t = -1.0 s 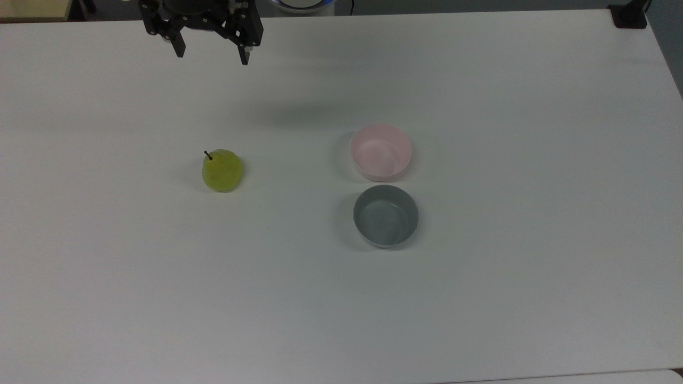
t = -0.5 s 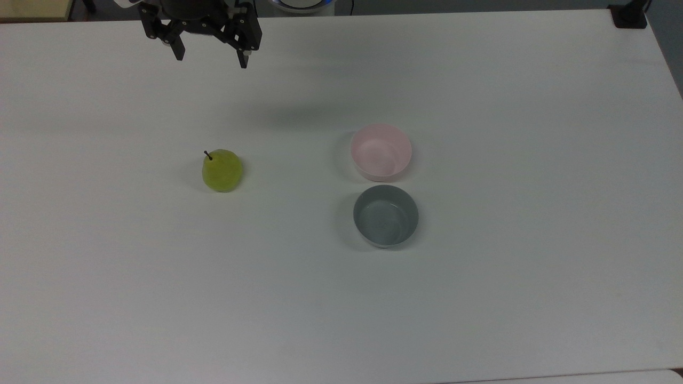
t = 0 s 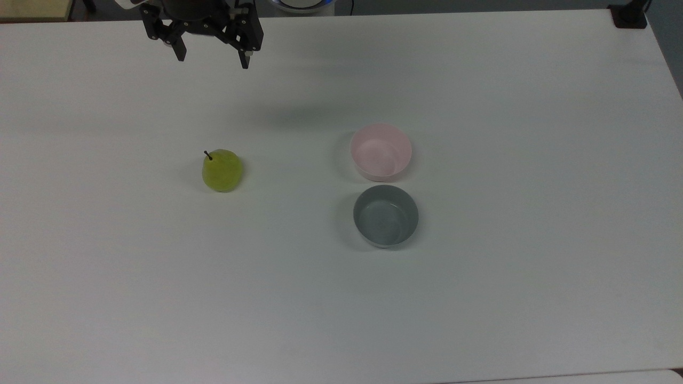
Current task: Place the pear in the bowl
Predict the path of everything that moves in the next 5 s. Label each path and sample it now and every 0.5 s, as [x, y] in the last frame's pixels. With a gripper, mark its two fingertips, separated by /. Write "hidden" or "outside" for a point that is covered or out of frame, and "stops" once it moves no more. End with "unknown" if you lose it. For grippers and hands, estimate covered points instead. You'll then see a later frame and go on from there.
green pear: [223, 171] [223, 171] [223, 171] [223, 171] [223, 171] [224, 170] [227, 170] [218, 154] [224, 123] [318, 120] [372, 120]
gripper: [186, 57]/[243, 64] [192, 63]/[250, 67] [169, 69]/[226, 68] [165, 109]/[217, 106] [180, 136]/[229, 132] [196, 157]/[243, 152] [210, 168]/[247, 164] [204, 163]/[240, 160] [201, 121]/[242, 118] [311, 116]/[350, 112] [356, 118]/[392, 113]

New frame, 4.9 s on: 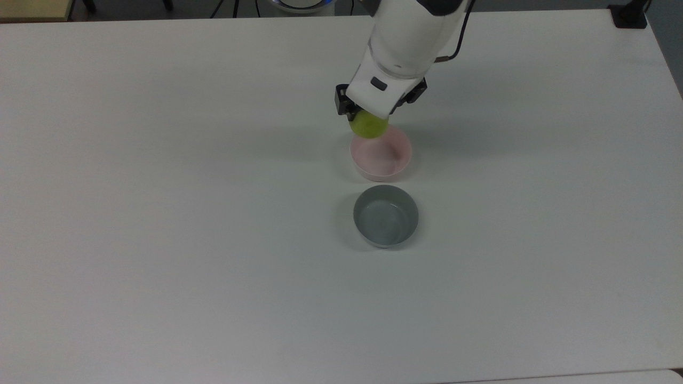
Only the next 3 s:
green pear: [369, 117] [385, 134] [380, 146] [368, 156] stops
gripper: [352, 117]/[388, 111] [371, 134]/[404, 130] [367, 144]/[400, 140] [355, 147]/[399, 143] [332, 120]/[382, 118] [232, 55]/[289, 59] [182, 45]/[239, 53]

